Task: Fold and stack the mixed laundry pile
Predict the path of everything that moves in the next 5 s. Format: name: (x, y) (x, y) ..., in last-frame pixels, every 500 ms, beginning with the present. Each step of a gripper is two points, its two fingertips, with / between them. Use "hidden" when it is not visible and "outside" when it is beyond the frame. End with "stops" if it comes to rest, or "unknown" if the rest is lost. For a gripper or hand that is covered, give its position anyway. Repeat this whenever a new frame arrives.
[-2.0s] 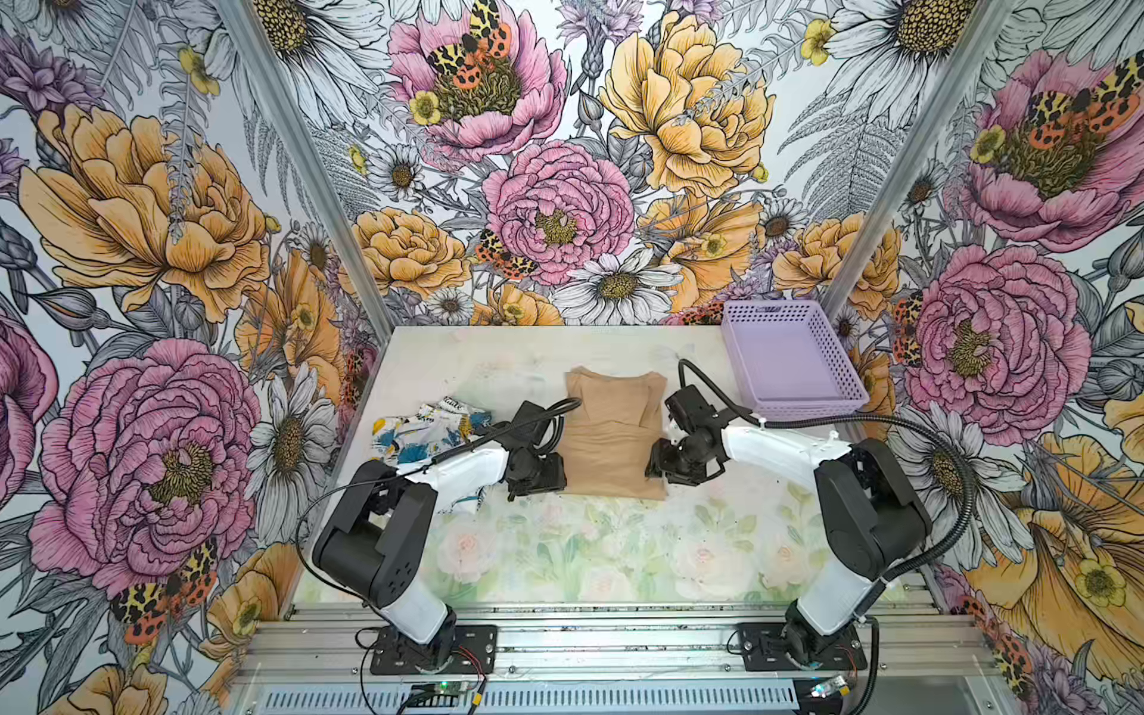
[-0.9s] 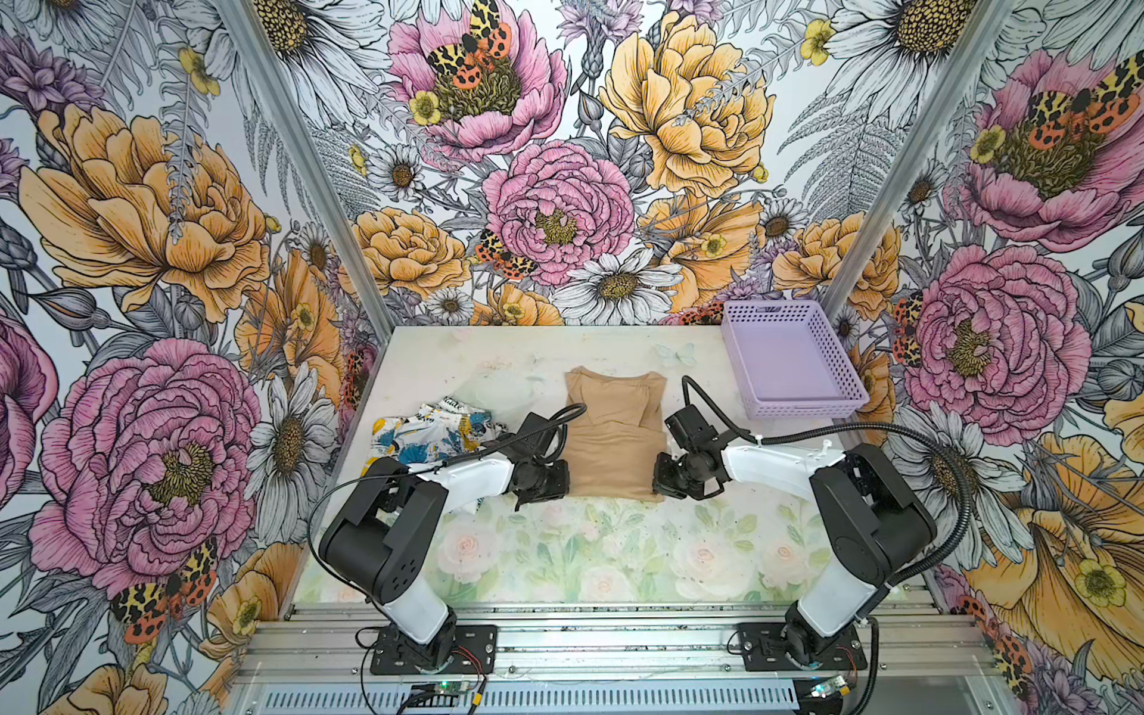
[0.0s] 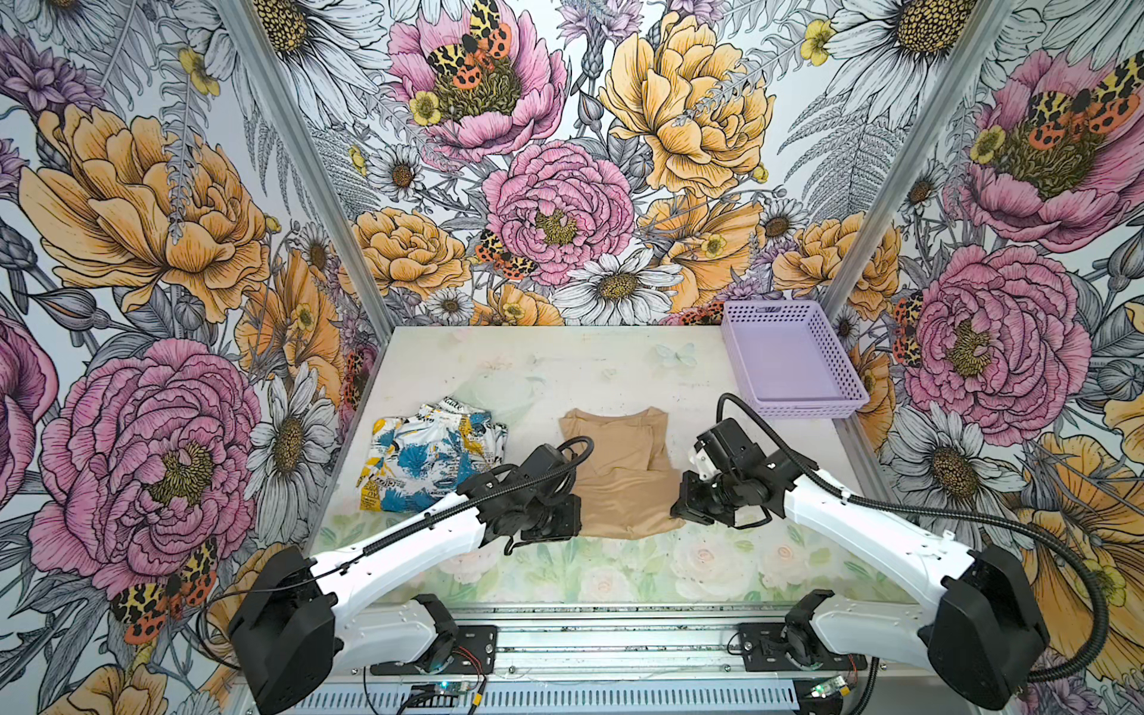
left gripper: (579, 531)/(579, 526) (583, 511)/(583, 506) (584, 456)/(586, 450) (582, 433)/(581, 423) (581, 413)/(577, 399) (591, 427)/(588, 415) (590, 433)/(588, 425) (583, 445)/(580, 436) (592, 464)/(585, 451) (589, 480)/(584, 466) (582, 496)/(577, 481)
right gripper: (672, 513)/(674, 508) (676, 509)/(677, 504) (663, 450)/(665, 447) (660, 431)/(666, 423) (658, 411)/(669, 399) (645, 424)/(654, 413) (641, 427)/(647, 420) (650, 432)/(656, 422) (652, 448)/(659, 433) (662, 467)/(667, 451) (671, 482)/(678, 466)

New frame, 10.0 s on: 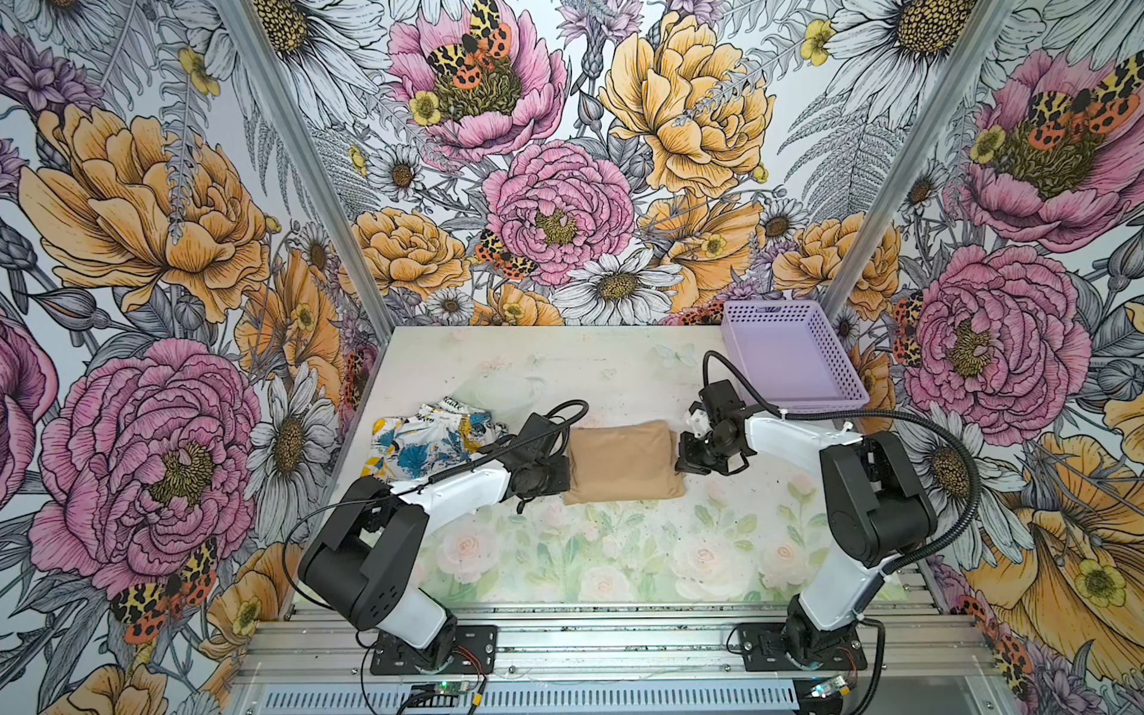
tan tank top: (622, 463) (622, 465) (622, 465) (622, 465) (617, 464) (580, 457) (544, 451) (511, 447) (481, 444) (451, 440) (441, 444)
left gripper: (570, 488)/(568, 481) (565, 495)/(562, 480) (570, 484)/(566, 468) (591, 475)/(588, 462) (596, 466)/(594, 461) (562, 454)/(561, 449) (528, 443)/(528, 437) (496, 435)/(496, 430) (466, 430)/(466, 424) (435, 425)/(435, 419) (426, 434)/(428, 425)

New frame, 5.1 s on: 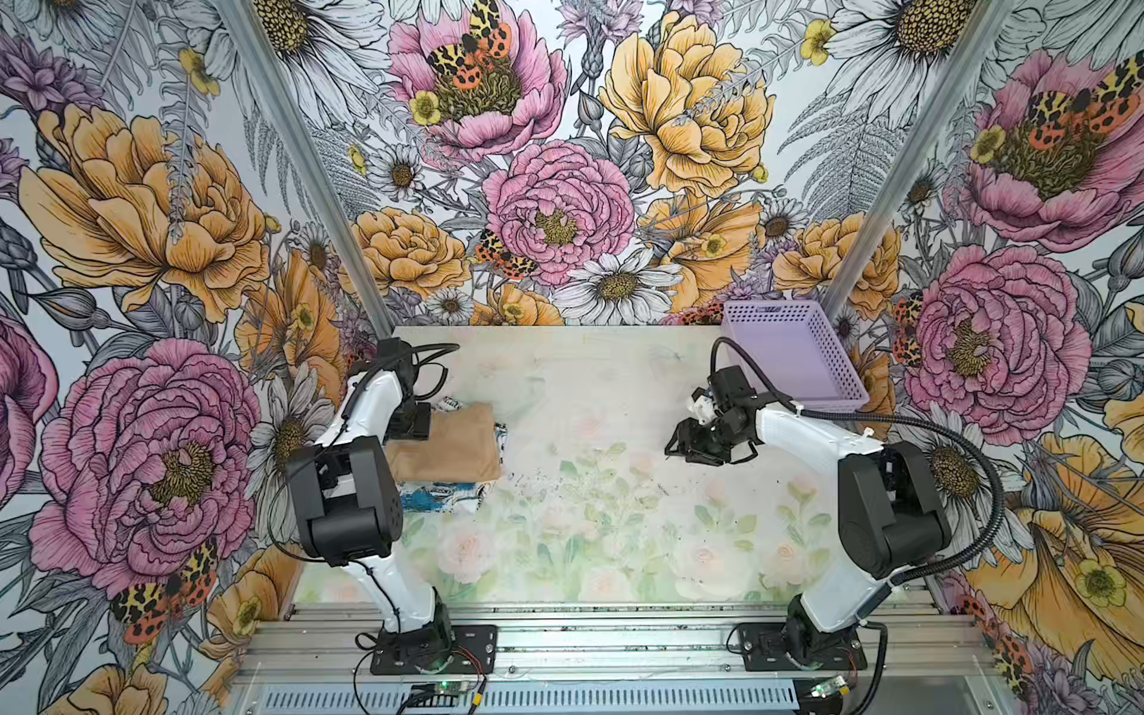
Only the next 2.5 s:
left gripper: (425, 436)/(427, 427) (431, 433)/(427, 420) (447, 416)/(418, 413) (460, 423)/(427, 422) stops
right gripper: (663, 452)/(674, 440) (669, 450)/(677, 438) (701, 425)/(701, 406) (731, 432)/(742, 417) (739, 432)/(764, 425) (740, 429)/(772, 427)

